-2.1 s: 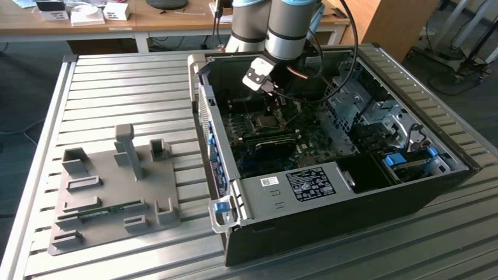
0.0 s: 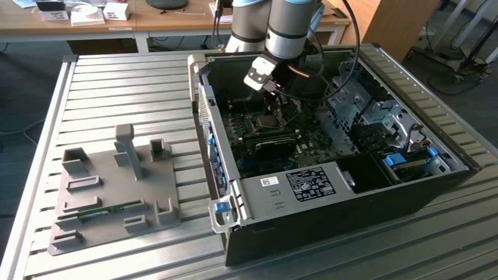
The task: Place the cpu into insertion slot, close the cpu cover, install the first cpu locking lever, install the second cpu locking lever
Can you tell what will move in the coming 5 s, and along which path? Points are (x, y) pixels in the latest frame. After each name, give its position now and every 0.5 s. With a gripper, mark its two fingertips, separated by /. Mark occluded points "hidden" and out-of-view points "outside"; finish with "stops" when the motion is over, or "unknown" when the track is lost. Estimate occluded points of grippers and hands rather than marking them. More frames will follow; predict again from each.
gripper: (270, 114)/(270, 114) (271, 113)/(271, 113) (271, 113)/(271, 113) (271, 113)/(271, 113) (271, 113)/(271, 113) (271, 113)/(271, 113) (271, 111)/(271, 111) (272, 108)/(272, 108) (272, 105)/(272, 105) stops

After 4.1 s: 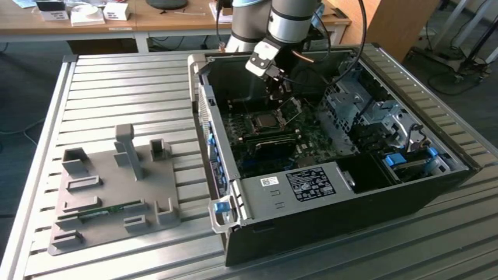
gripper: (272, 105)/(272, 105) (272, 104)/(272, 104) (273, 104)/(272, 104) (273, 104)/(273, 104) (273, 104)/(273, 104) (274, 104)/(274, 103) (275, 103)/(275, 103) (275, 103)/(275, 103) (276, 103)/(276, 103) (281, 102)/(280, 102) (286, 101)/(286, 101)

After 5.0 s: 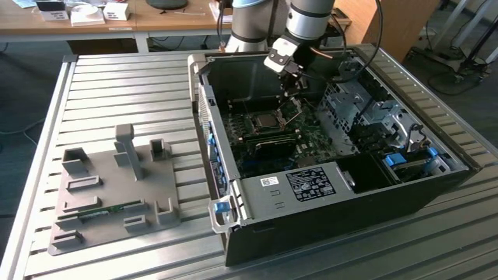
gripper: (286, 101)/(286, 101) (291, 101)/(291, 101) (295, 100)/(295, 100) (299, 100)/(299, 99) (302, 99)/(302, 99) (306, 99)/(305, 98) (308, 98)/(308, 98) (308, 99)/(308, 99) (307, 102)/(307, 101) stops

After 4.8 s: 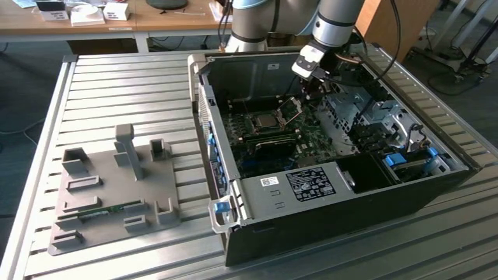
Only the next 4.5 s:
metal CPU socket cover: (289, 110) (288, 110) (287, 109) (283, 109) (278, 110) (270, 118) (267, 121) stops
gripper: (306, 103)/(306, 103) (304, 103)/(304, 103) (299, 104)/(299, 104) (295, 105)/(295, 105) (289, 105)/(289, 105) (287, 106)/(287, 106) (286, 106)/(286, 106) (284, 107)/(284, 106) (283, 107)/(283, 107) (277, 108)/(277, 108)

